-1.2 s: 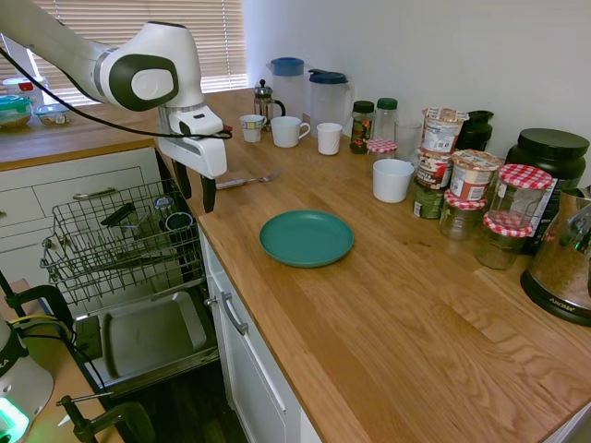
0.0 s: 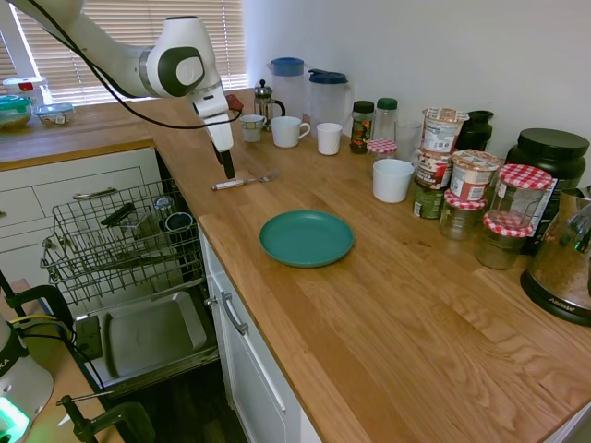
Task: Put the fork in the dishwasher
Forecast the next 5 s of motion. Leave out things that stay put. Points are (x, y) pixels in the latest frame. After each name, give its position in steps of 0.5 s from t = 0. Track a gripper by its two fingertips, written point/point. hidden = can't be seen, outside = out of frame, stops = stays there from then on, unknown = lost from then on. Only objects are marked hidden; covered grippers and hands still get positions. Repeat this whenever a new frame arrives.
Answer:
fork with white handle: (243, 182) (243, 182) (243, 182) (243, 182) (243, 182) (243, 182) (244, 181) (233, 173) (188, 163) (159, 167) (130, 186)
gripper: (231, 176)/(224, 163) (250, 175)/(242, 163) (252, 181)/(244, 170) (248, 185)/(240, 174) (250, 187)/(242, 175) (249, 186)/(243, 177) (248, 184)/(246, 180) (243, 175)/(243, 174) (197, 160)/(196, 160) (164, 165)/(164, 164) (135, 181)/(135, 181)

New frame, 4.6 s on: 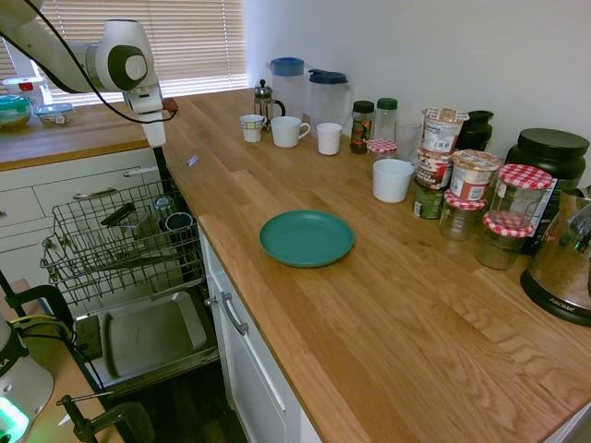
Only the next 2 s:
fork with white handle: (159, 168) (123, 190) (108, 217) (113, 236) (119, 246)
gripper: (163, 168)/(163, 167) (128, 185)/(127, 184) (110, 215)/(110, 215) (116, 237)/(116, 237) (125, 246)/(125, 246)

